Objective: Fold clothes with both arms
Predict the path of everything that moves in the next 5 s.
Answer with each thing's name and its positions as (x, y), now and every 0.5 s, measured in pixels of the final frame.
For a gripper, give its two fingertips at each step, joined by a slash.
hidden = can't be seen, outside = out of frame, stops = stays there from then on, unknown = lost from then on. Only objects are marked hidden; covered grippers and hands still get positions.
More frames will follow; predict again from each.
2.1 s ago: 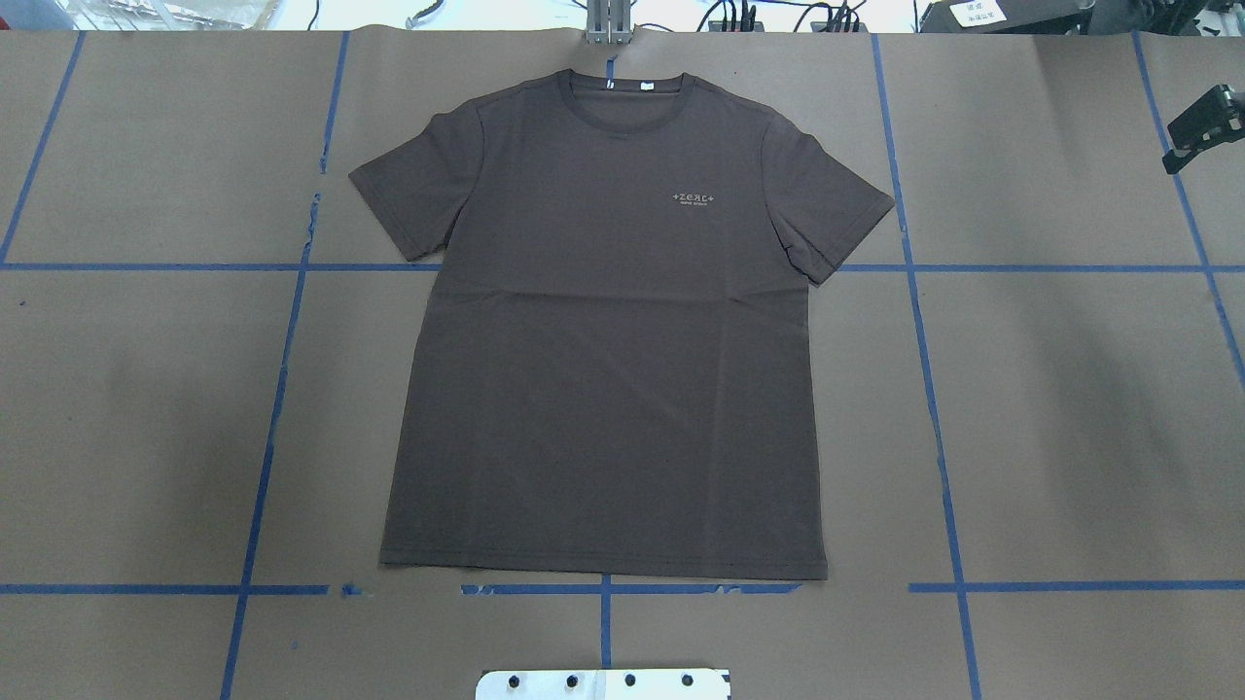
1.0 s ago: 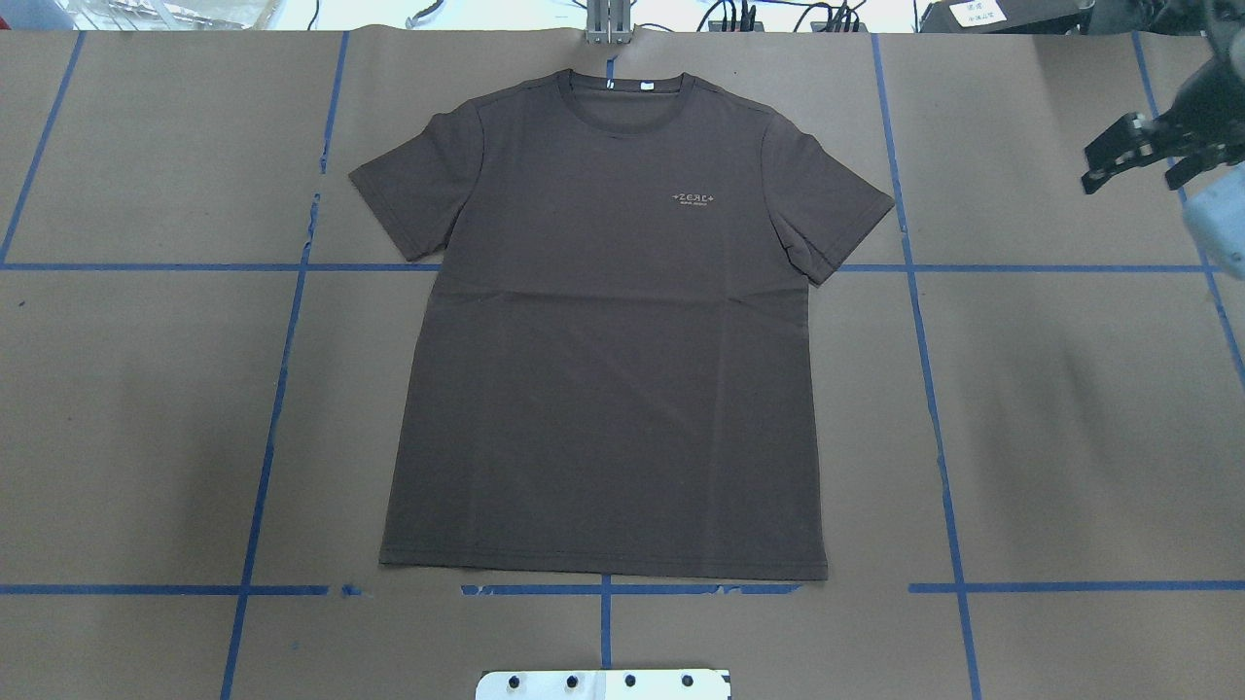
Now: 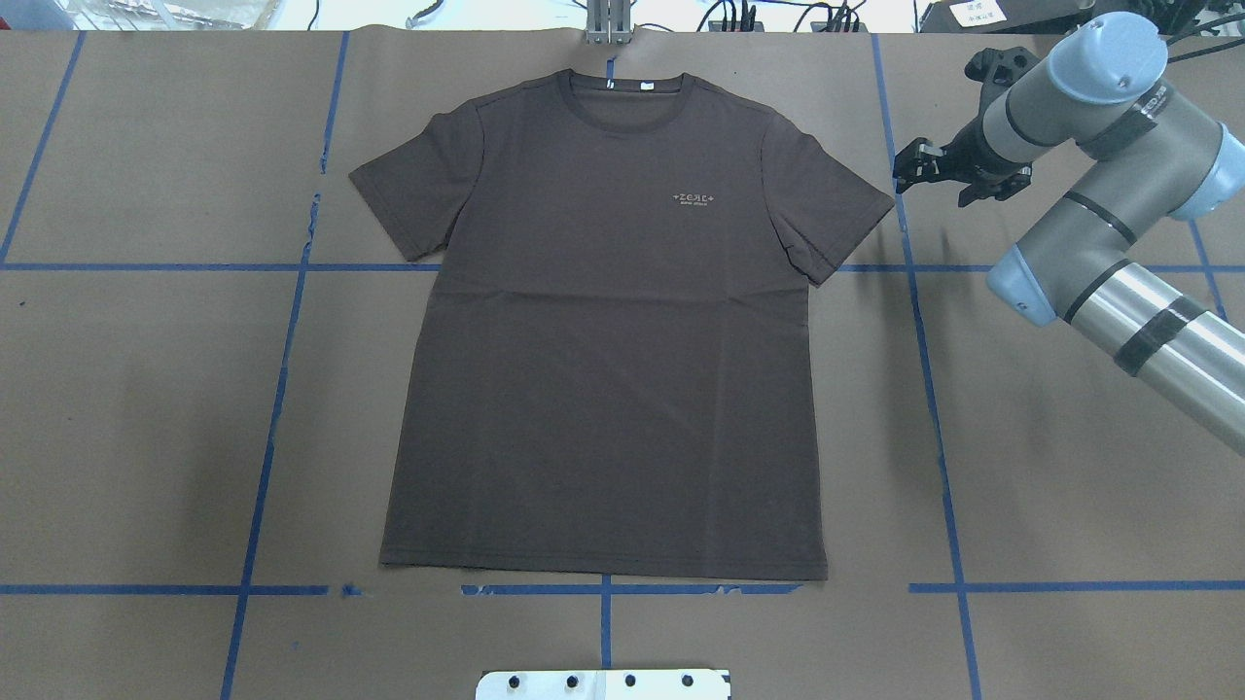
robot's right gripper: (897, 189)/(955, 201) (867, 191)/(919, 202) (864, 192)/(902, 201) (883, 199)/(883, 199) (882, 197)/(884, 198) (868, 194)/(903, 203) (869, 197)/(903, 205) (877, 201)/(896, 206) (868, 190)/(869, 191) (768, 165)/(769, 166) (710, 166)/(713, 167)

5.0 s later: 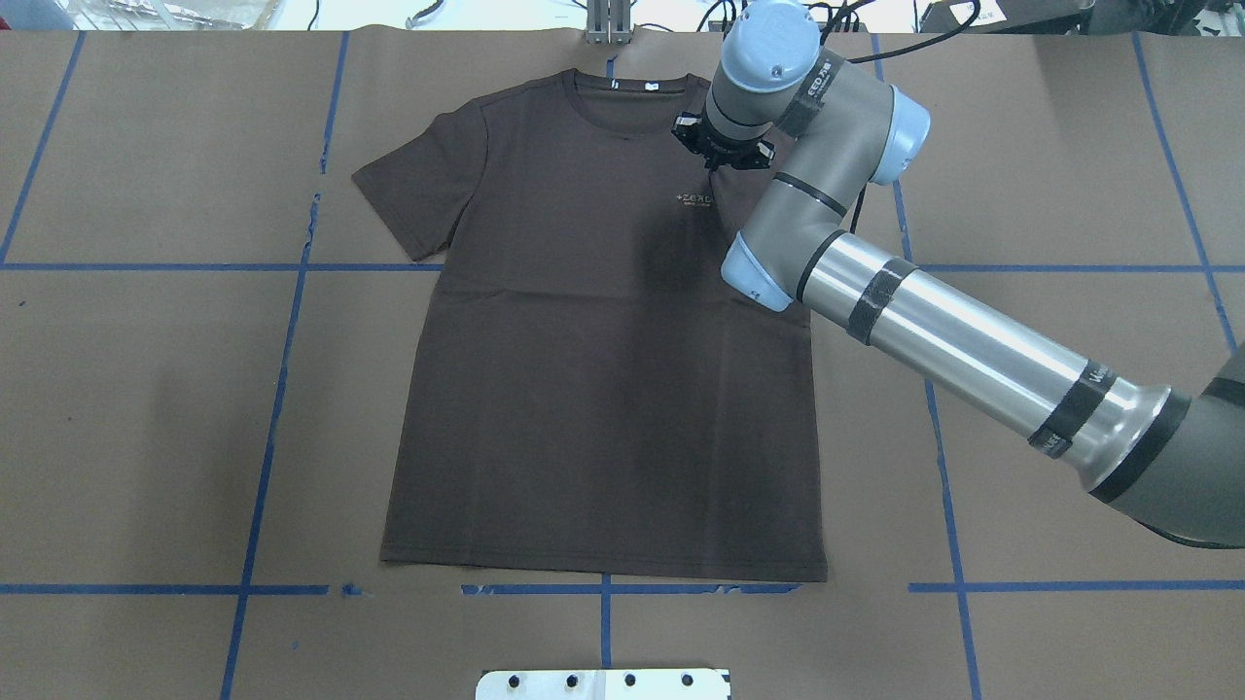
robot's left gripper: outside outside (183, 160)/(242, 156) (282, 148)/(343, 144) (319, 152)/(373, 148) (335, 167)/(379, 164) (342, 177)/(382, 174) (347, 178)/(377, 176) (347, 181)/(370, 180) (358, 180)/(364, 180) (369, 175)/(369, 175)
robot's right gripper: (711, 165)/(714, 166) (669, 152)/(717, 169) (738, 159)/(804, 187) (826, 165)/(892, 196) (866, 168)/(932, 197) stops

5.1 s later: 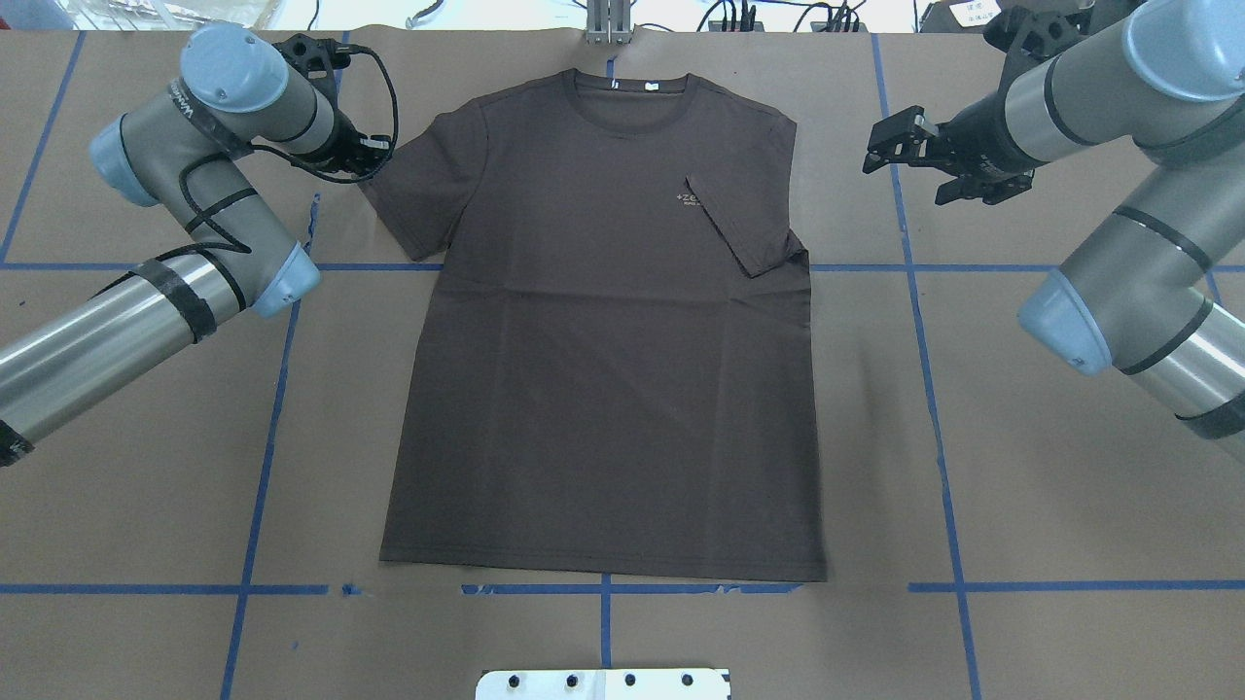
robot's left gripper: (367, 175)/(369, 175) (343, 179)/(375, 177) (344, 182)/(374, 180) (355, 183)/(374, 182) (385, 175)/(386, 175) (453, 152)/(454, 152) (505, 161)/(506, 160) (533, 163)/(547, 160) (506, 203)/(540, 196) (453, 265)/(486, 259) (445, 271)/(479, 265)
robot's right gripper: (867, 168)/(934, 196) (867, 168)/(934, 197) (866, 169)/(932, 198) (865, 169)/(931, 198) (865, 171)/(932, 200) (865, 164)/(931, 192) (866, 163)/(932, 191) (866, 164)/(932, 194) (805, 228)/(870, 265) (730, 406)/(802, 439) (763, 506)/(824, 546)

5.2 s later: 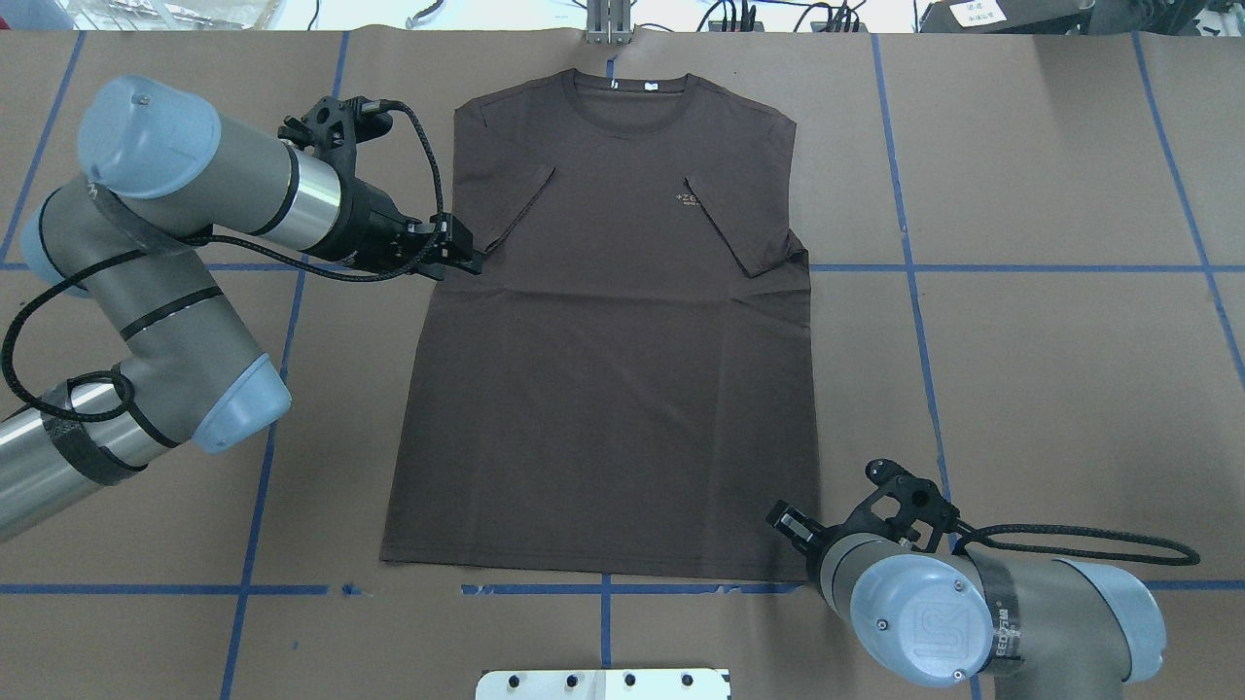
robot's left gripper: (445, 271)/(479, 265) (445, 271)/(480, 265) (442, 272)/(477, 266) (441, 273)/(476, 266) (406, 349)/(445, 338) (360, 504)/(403, 490) (385, 542)/(425, 530) (378, 545)/(420, 533) (374, 549)/(416, 536) (379, 561)/(417, 549) (392, 560)/(405, 556)
robot's right gripper: (789, 525)/(844, 566) (797, 554)/(848, 593) (803, 563)/(837, 588) (818, 575)/(819, 576) (811, 567)/(812, 568) stops

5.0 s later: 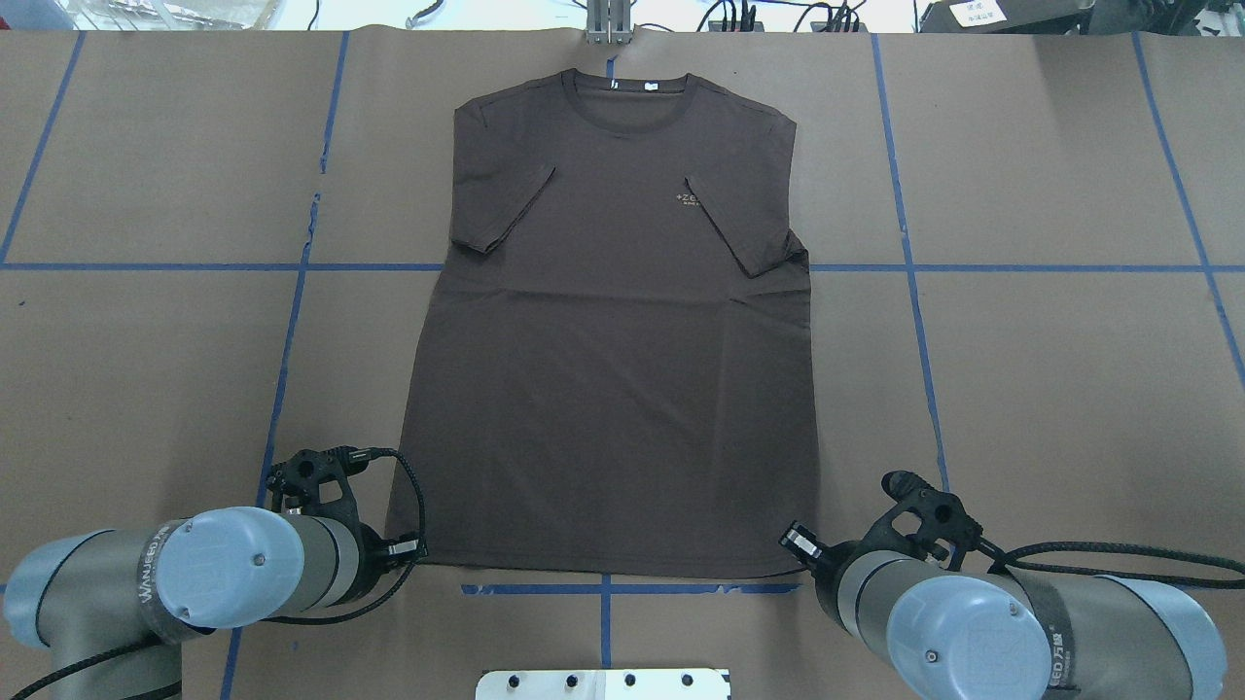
dark brown T-shirt: (613, 338) (618, 340) (621, 367) (621, 374) (617, 323) (612, 283) (608, 265) (607, 255) stops
robot's left gripper: (389, 561)/(408, 555) (414, 561)/(415, 561) (416, 603)/(417, 603) (411, 602)/(412, 601) (419, 357)/(420, 356) (411, 222)/(412, 222) (398, 171)/(399, 171) (420, 163)/(420, 163) (419, 159)/(422, 158) (410, 159)/(430, 152) (405, 161)/(424, 153)
robot's right gripper: (813, 559)/(815, 560) (815, 559)/(817, 560) (845, 573)/(846, 574) (857, 550)/(858, 551) (809, 362)/(810, 362) (825, 215)/(826, 215) (795, 169)/(796, 170) (785, 171)/(786, 172) (770, 161)/(775, 165) (747, 156)/(782, 178) (763, 272)/(806, 299)

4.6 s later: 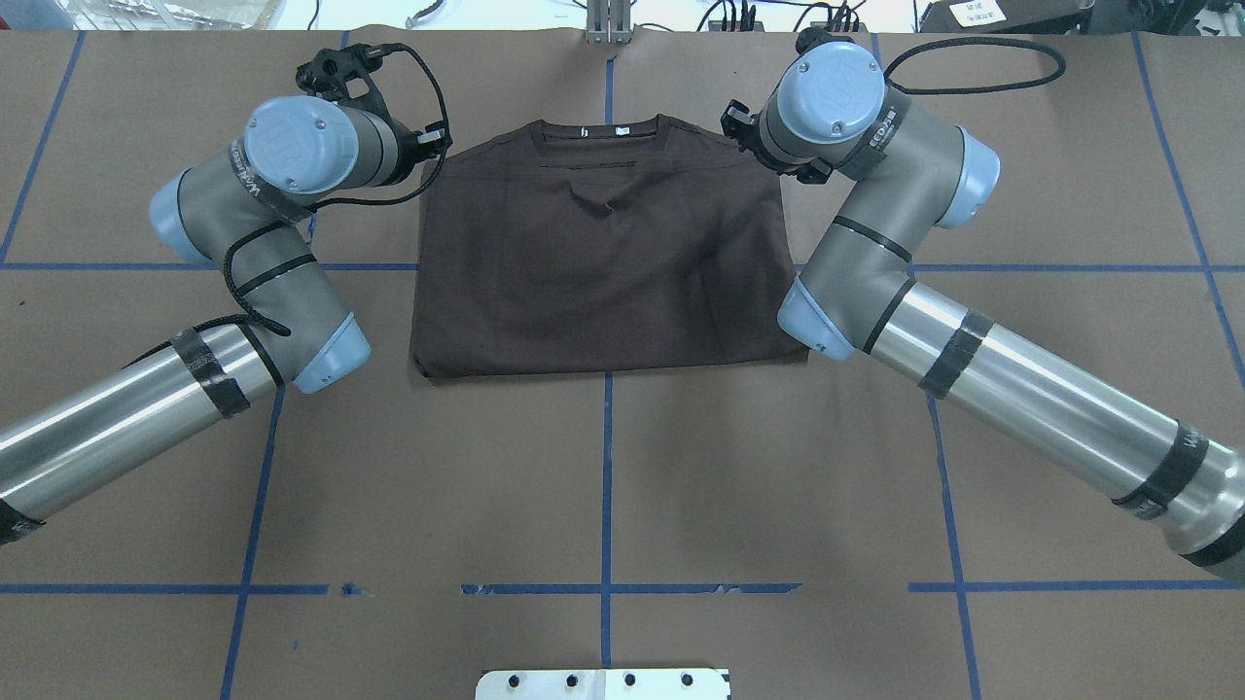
dark brown T-shirt: (605, 253) (605, 253) (605, 253) (605, 253) (605, 253) (634, 314) (657, 385) (669, 430) stops
robot's left gripper: (409, 159)/(429, 152) (404, 161)/(424, 153) (404, 162)/(424, 155) (405, 162)/(425, 154) (408, 161)/(427, 153) (421, 159)/(440, 152) (440, 204)/(459, 197) (415, 313)/(447, 298) (427, 422)/(468, 406) (437, 428)/(472, 416) (430, 407)/(452, 399)
robot's right gripper: (749, 168)/(784, 189) (764, 283)/(807, 310) (774, 316)/(817, 344) (782, 325)/(819, 349) (791, 341)/(794, 343) (788, 433)/(789, 434) (755, 640)/(762, 645) (748, 536)/(810, 579) (756, 429)/(822, 471) (749, 420)/(815, 460) (749, 419)/(815, 459)

